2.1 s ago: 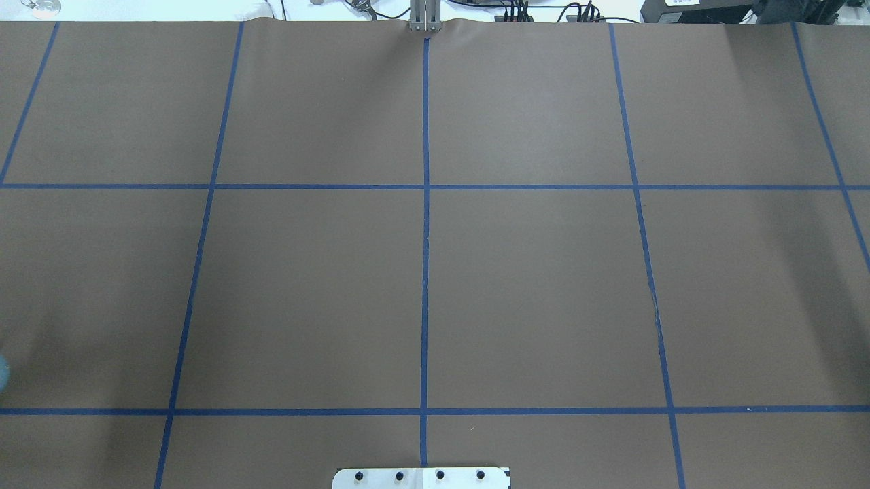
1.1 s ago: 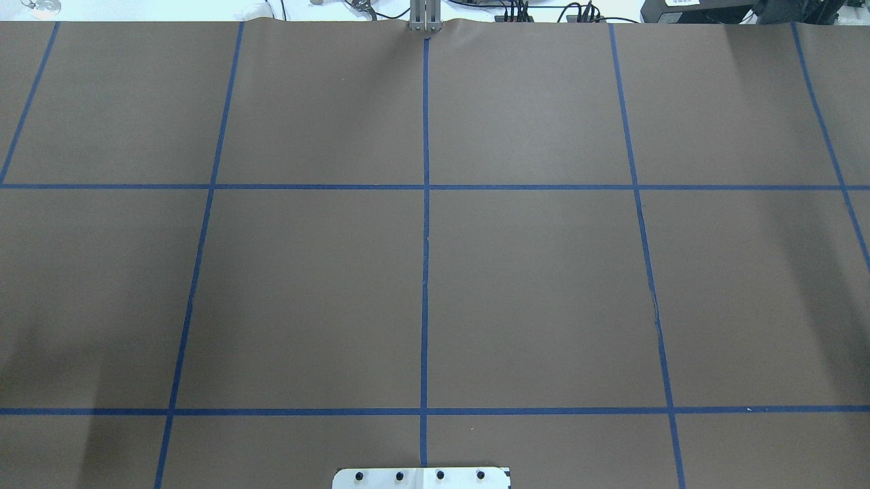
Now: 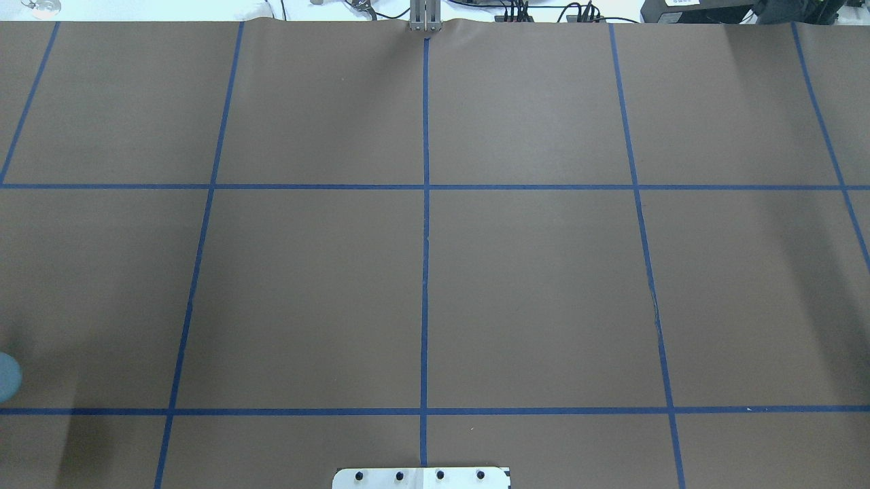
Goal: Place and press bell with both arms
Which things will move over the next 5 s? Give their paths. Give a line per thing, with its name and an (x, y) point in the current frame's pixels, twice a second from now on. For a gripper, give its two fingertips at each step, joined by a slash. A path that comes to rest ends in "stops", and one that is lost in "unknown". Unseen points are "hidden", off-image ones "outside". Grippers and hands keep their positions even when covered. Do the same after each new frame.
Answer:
light blue call bell: hidden hidden hidden hidden hidden hidden hidden hidden (287, 104) (379, 158) (449, 187)
left gripper: outside outside outside outside outside outside (18, 119)/(52, 118) (146, 107)/(180, 111) (273, 98)/(307, 107) (367, 149)/(396, 165) (439, 177)/(464, 198)

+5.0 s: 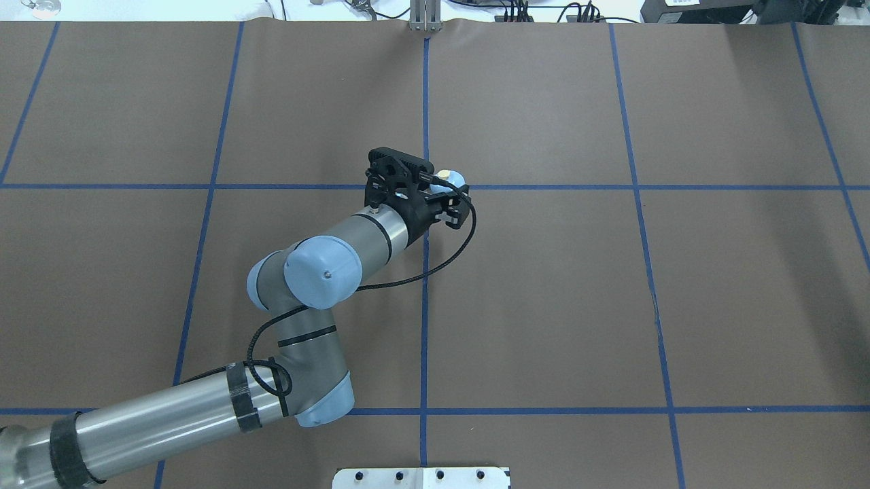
light blue call bell: (449, 186) (465, 202) (467, 212) (466, 219) (466, 224) (464, 226) stops
left gripper: (438, 177)/(464, 197) (456, 191)/(480, 213) (457, 202)/(482, 224) (457, 209)/(481, 230) (456, 213)/(480, 234) (454, 213)/(481, 236) (454, 204)/(492, 233) (443, 189)/(478, 217) (420, 167)/(433, 187) (316, 127)/(317, 138) (210, 113)/(208, 123)
right gripper: outside outside outside outside outside outside outside outside outside (752, 147)/(807, 147) (642, 160)/(699, 165)

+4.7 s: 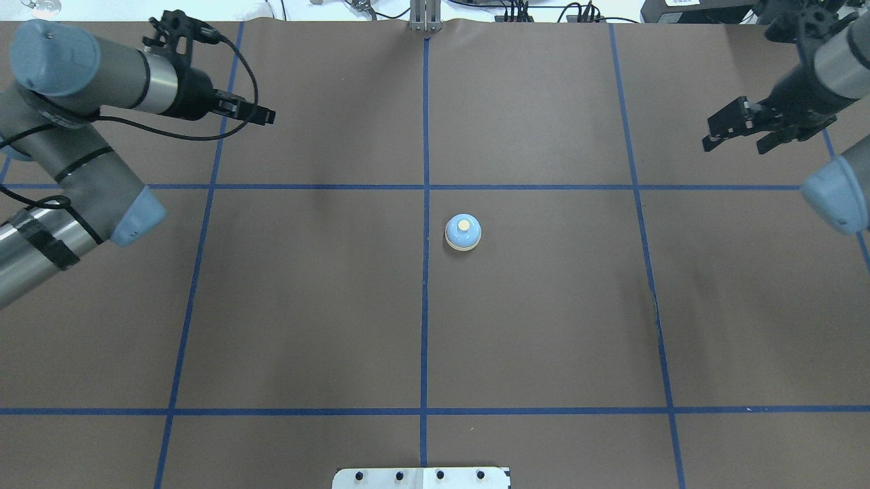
left gripper: (273, 113)/(272, 122) (171, 114)/(170, 123) (109, 131)/(107, 140) (62, 148)/(58, 157) (61, 149)/(57, 159) (61, 149)/(57, 159) (60, 149)/(57, 159) (60, 149)/(57, 159) (60, 148)/(57, 158) (60, 148)/(57, 158) outside
right gripper: (705, 147)/(761, 149) (604, 168)/(661, 175) (534, 186)/(588, 193) (477, 202)/(525, 209) (459, 208)/(493, 213) (461, 214)/(486, 218) (463, 220)/(478, 223) (465, 223)/(472, 224) (466, 209)/(473, 211) (471, 197)/(482, 199) (552, 182)/(603, 185)

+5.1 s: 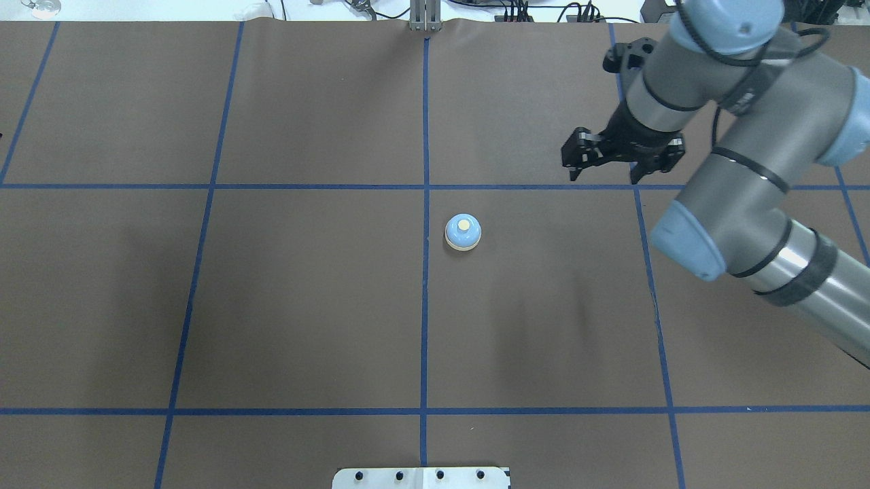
right gripper: (572, 178)/(633, 182) (725, 192)/(789, 183) outside outside outside outside outside outside outside outside outside

